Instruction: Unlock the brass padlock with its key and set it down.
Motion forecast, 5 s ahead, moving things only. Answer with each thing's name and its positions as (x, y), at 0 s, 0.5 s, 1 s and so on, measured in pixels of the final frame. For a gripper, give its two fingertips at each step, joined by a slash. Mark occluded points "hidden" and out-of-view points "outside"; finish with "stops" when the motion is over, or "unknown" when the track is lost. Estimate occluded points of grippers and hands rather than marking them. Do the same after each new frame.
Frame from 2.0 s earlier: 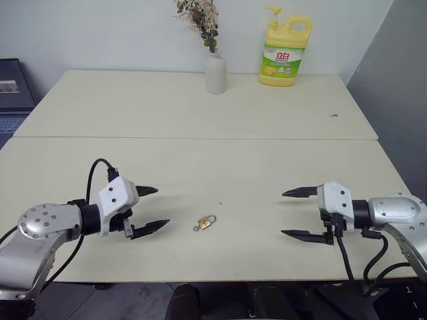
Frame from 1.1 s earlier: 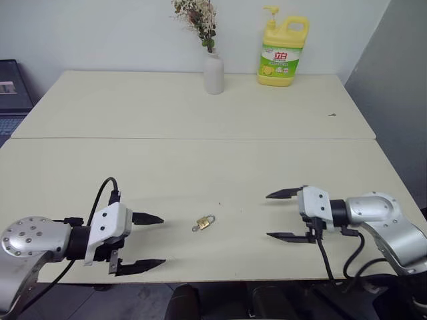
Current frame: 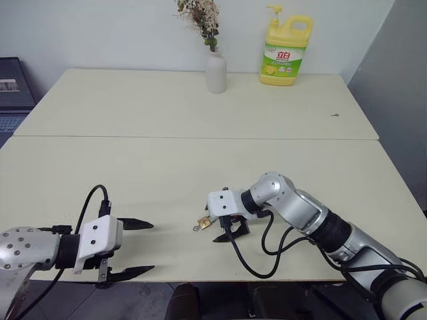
brass padlock: (206, 222) (204, 223) (201, 226) (204, 221) (248, 187) (274, 163) (268, 159) (259, 158) (253, 159) (251, 159) (250, 159)
small silver key: (197, 228) (194, 229) (191, 231) (193, 225) (238, 187) (264, 161) (257, 158) (248, 157) (242, 158) (240, 159) (238, 159)
left gripper: (154, 226)/(155, 266) (158, 224)/(159, 263) (158, 224)/(159, 263) (156, 218)/(159, 256) (175, 183)/(186, 212) (201, 164)/(209, 191) (221, 152)/(230, 179) (236, 146)/(243, 169) (241, 155)/(243, 161) stops
right gripper: (205, 209)/(212, 241) (199, 210)/(206, 242) (197, 218)/(201, 237) (201, 217)/(203, 228) (246, 181)/(244, 193) (274, 157)/(270, 169) (267, 152)/(266, 164) (258, 151)/(256, 163) (252, 151)/(250, 163) (250, 151)/(248, 164) (248, 151)/(246, 165)

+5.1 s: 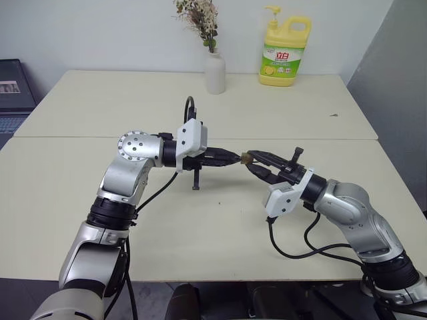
brass padlock: (250, 159) (250, 159) (250, 158) (250, 158) (250, 158) (249, 158) (245, 157) (244, 160) (244, 163) (243, 167) (240, 171)
small silver key: (238, 159) (238, 158) (237, 158) (237, 158) (236, 158) (236, 158) (232, 157) (231, 160) (231, 162) (230, 164) (227, 169)
left gripper: (240, 157)/(241, 159) (240, 156)/(241, 162) (240, 152)/(242, 164) (241, 148)/(247, 164) (246, 151)/(252, 161) (247, 154)/(251, 160) (242, 153)/(244, 159) (241, 156)/(243, 162) (241, 159)/(243, 165) (240, 161)/(242, 168) (238, 165)/(240, 172)
right gripper: (248, 151)/(246, 165) (248, 151)/(246, 164) (248, 151)/(246, 164) (247, 151)/(246, 166) (246, 151)/(246, 166) (252, 152)/(250, 168) (270, 161)/(266, 177) (264, 161)/(261, 173) (257, 162)/(256, 169) (254, 166)/(255, 169) (262, 173)/(261, 183)

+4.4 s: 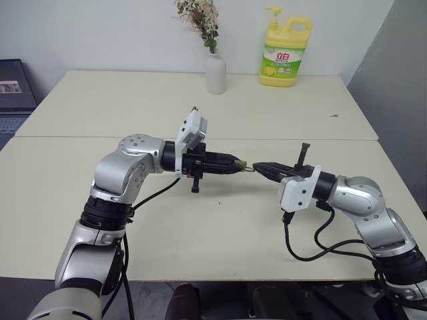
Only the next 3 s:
brass padlock: (244, 166) (241, 170) (238, 175) (231, 199) (228, 203) (225, 200) (225, 200)
small silver key: (230, 163) (228, 168) (225, 172) (220, 197) (217, 201) stops
left gripper: (241, 161)/(243, 167) (238, 165)/(240, 171) (236, 169)/(238, 175) (228, 194)/(231, 199) (225, 197)/(228, 203) (206, 178)/(214, 194) (185, 175)/(193, 193)
right gripper: (253, 164)/(254, 167) (261, 172)/(260, 181) (268, 179)/(266, 195) (264, 191)/(262, 230) (260, 198)/(259, 238) (263, 194)/(260, 231) (268, 187)/(261, 223)

